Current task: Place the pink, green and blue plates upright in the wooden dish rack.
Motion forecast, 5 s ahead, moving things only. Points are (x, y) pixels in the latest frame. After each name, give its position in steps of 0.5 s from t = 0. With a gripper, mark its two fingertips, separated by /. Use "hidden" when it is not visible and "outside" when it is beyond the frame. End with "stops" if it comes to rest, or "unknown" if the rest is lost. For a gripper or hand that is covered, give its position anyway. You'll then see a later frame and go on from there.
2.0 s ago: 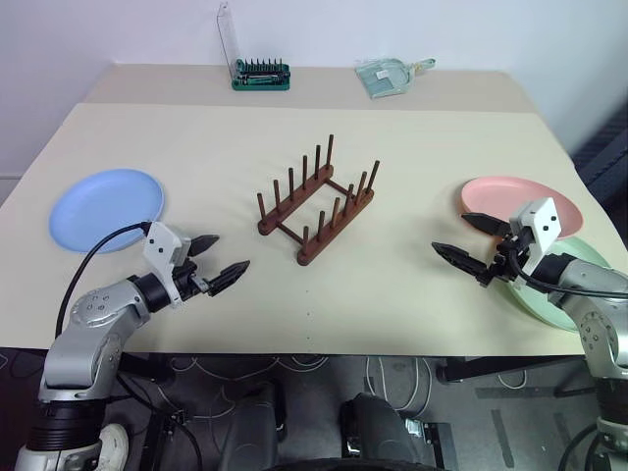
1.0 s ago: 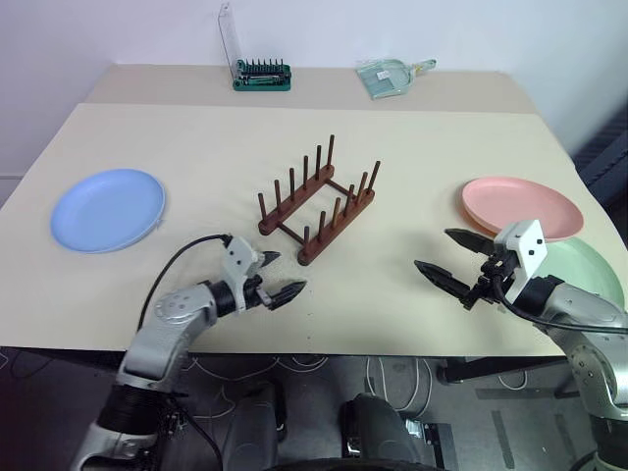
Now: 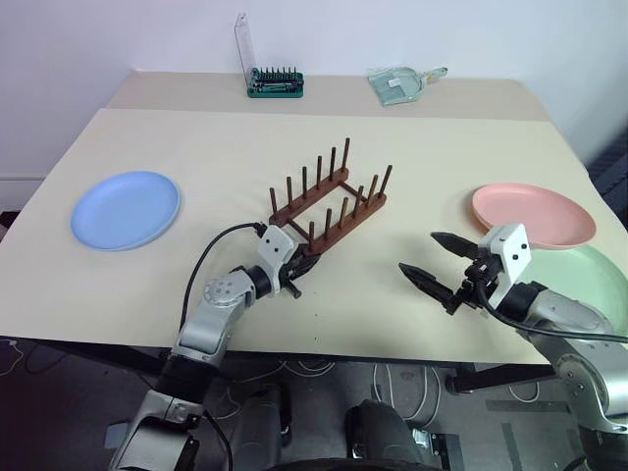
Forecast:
wooden dish rack: (330, 201) (368, 234) (375, 231) (368, 230) (368, 228) (362, 214) stops
pink plate: (534, 216) (536, 216) (529, 213) (522, 210) (522, 210) (522, 210) (522, 210) (523, 210) (526, 210) (513, 192) (476, 144)
green plate: (574, 289) (576, 289) (570, 286) (563, 281) stops
blue plate: (125, 210) (125, 210) (118, 212) (112, 215) stops
left gripper: (305, 245)/(321, 254) (318, 261)/(326, 279) (312, 257)/(317, 273) (283, 261)/(286, 271) (325, 273)/(328, 278) (316, 253)/(319, 257) (313, 264)/(315, 267) (320, 275)/(322, 277) (330, 268)/(332, 271) (329, 261)/(331, 264) (329, 252)/(331, 255)
right gripper: (398, 263)/(430, 234) (392, 287)/(423, 257) (403, 289)/(429, 266) (421, 285)/(428, 278) (417, 268)/(422, 264) (411, 254)/(416, 251) (433, 264)/(448, 250) (470, 260)/(502, 234) (482, 241)/(506, 225) (483, 207)/(492, 200) (460, 143)/(468, 139)

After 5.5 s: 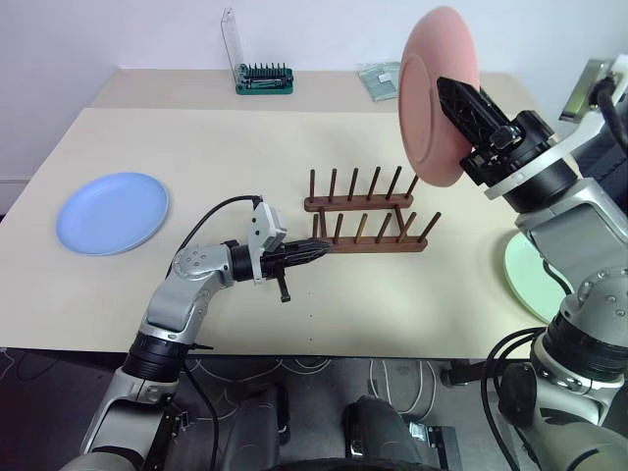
pink plate: (439, 96) (440, 137) (430, 179) stops
green plate: (565, 282) (565, 282) (565, 282) (565, 282) (565, 282) (570, 276) (573, 269) (494, 116) (386, 116) (388, 143) (386, 126)
left gripper: (328, 243)/(331, 246) (324, 246)/(326, 249) (323, 247)/(326, 250) (324, 247)/(327, 250) (328, 257)/(331, 260) (329, 258)/(332, 261) (330, 257)/(333, 260) (331, 257)/(334, 260) (336, 255)/(338, 258) (333, 256)/(336, 259) (330, 257)/(332, 260)
right gripper: (438, 79)/(444, 79) (443, 110)/(449, 111) (443, 130)/(454, 131) (513, 93)/(552, 102) (506, 251)/(554, 233) (502, 267)/(533, 254) (513, 265)/(525, 258) (462, 104)/(479, 100) (378, 107)/(394, 107) (386, 117)/(398, 120) (390, 90)/(401, 94)

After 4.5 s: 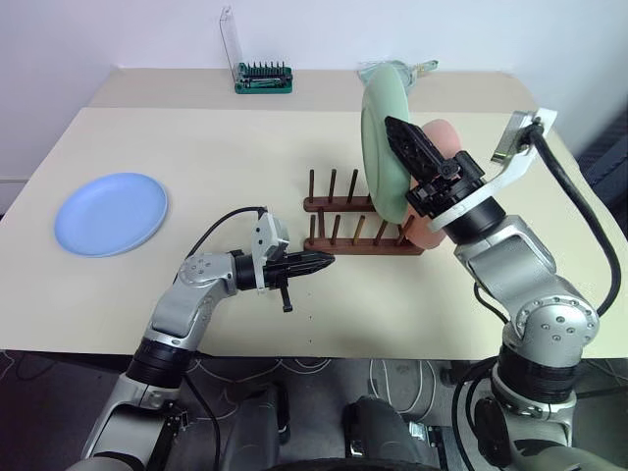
green plate: (388, 143) (386, 126) (386, 171) (380, 184) stops
blue plate: (112, 215) (112, 215) (112, 215) (112, 215) (112, 215) (111, 212) (111, 209) (152, 186) (213, 149) (275, 112) (287, 111)
left gripper: (333, 256)/(336, 259) (330, 257)/(332, 260) (332, 255)/(334, 258) (332, 255)/(335, 258) (206, 168)/(245, 175) (46, 197)/(85, 197) (40, 228)/(66, 228) (92, 197)/(102, 199) (149, 148)/(158, 148) (207, 100)/(214, 98) (198, 82)/(222, 74)
right gripper: (386, 117)/(398, 120) (390, 90)/(401, 94) (391, 132)/(402, 136) (394, 119)/(416, 127) (354, 159)/(384, 129) (325, 182)/(346, 132) (313, 197)/(331, 147) (305, 200)/(318, 155) (294, 198)/(301, 161) (284, 196)/(284, 167) (284, 189)/(281, 176)

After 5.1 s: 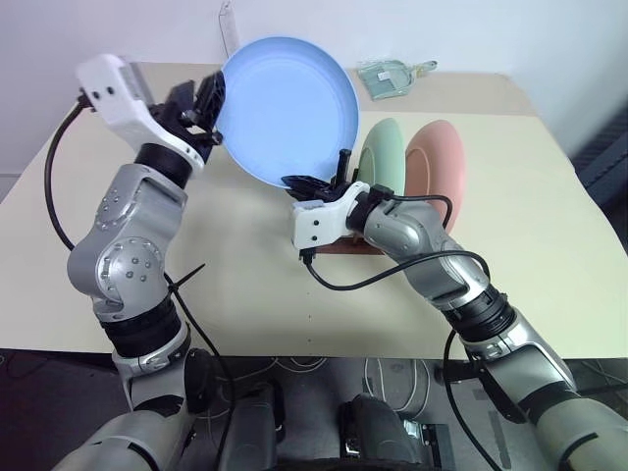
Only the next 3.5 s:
blue plate: (286, 113) (281, 94) (293, 90) (314, 133) (326, 161) (325, 182) stops
left gripper: (192, 80)/(221, 71) (43, 105)/(93, 83) (221, 217)/(254, 240) (234, 225)/(265, 249) (236, 224)/(267, 248) (241, 224)/(273, 247) (243, 225)/(274, 247) (238, 229)/(270, 249)
right gripper: (285, 187)/(281, 178) (272, 172)/(270, 162) (275, 136)/(297, 132) (301, 138)/(325, 140) (311, 146)/(339, 147) (328, 158)/(371, 146) (455, 192)/(508, 178) (506, 222)/(560, 210)

